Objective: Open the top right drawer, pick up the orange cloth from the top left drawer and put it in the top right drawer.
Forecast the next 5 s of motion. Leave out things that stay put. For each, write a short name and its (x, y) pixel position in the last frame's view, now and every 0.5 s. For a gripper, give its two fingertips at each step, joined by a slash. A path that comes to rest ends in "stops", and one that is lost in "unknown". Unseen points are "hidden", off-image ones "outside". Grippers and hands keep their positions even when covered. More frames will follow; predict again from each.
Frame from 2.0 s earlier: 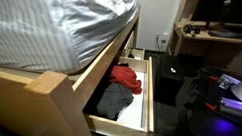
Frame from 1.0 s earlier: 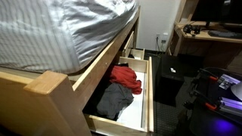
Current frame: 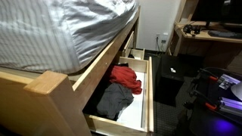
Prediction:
gripper: (223, 14)/(224, 12) (219, 13)/(216, 10) (213, 7)/(205, 4) (208, 9)/(199, 6) (190, 30)/(180, 29) (187, 34)/(177, 33) (175, 38)/(166, 36) (157, 40)/(149, 37) (154, 39)/(146, 36) (147, 41)/(140, 36) (146, 41)/(139, 37)

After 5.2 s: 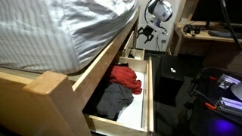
gripper: (145, 43)/(137, 39) (142, 49)/(134, 45) (139, 48)/(132, 43) (139, 49)/(132, 44) (137, 52)/(130, 48) (135, 49)/(129, 45) (134, 49)/(128, 45) (133, 48)/(127, 44) (133, 50)/(126, 45) stops

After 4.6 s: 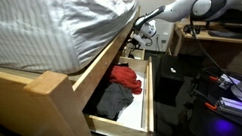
gripper: (133, 51)/(126, 46) (134, 51)/(127, 46) (136, 51)/(129, 47) (137, 51)/(130, 46) (134, 45)/(128, 40) (134, 47)/(127, 42) (133, 50)/(127, 45) (132, 50)/(126, 45) (131, 51)/(125, 46) (135, 50)/(129, 46) (142, 51)/(135, 48)

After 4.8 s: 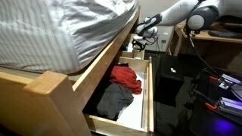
gripper: (139, 51)/(133, 47) (148, 47)/(141, 44) (156, 40)/(148, 39) (155, 38)/(147, 37) (155, 39)/(147, 37) (151, 29)/(144, 25) (150, 29)/(143, 25) (145, 24)/(137, 21) (145, 20)/(136, 17) (146, 23)/(137, 20) (145, 27)/(136, 25)

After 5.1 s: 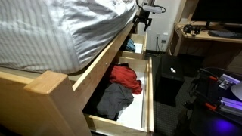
gripper: (144, 31)/(135, 29) (144, 33)/(135, 32) (134, 51)/(125, 51) (135, 50)/(126, 50) (143, 55)/(134, 56) (142, 55)/(133, 56) (135, 66)/(128, 70) (134, 66)/(127, 70) (133, 69)/(125, 73) (132, 69)/(125, 73) (131, 72)/(126, 75)

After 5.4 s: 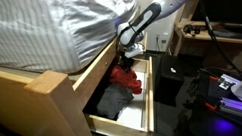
red-orange cloth: (126, 79) (126, 77) (127, 73) (133, 63) (143, 44) (145, 30) (142, 22) (138, 22) (135, 28) (134, 37) (135, 40)
gripper: (129, 72)/(127, 73) (129, 68)/(129, 68) (128, 56)/(128, 56) (137, 42)/(137, 42) (150, 19)/(150, 19) outside outside outside (137, 5)/(136, 5) (136, 19)/(136, 19) (141, 28)/(140, 28)

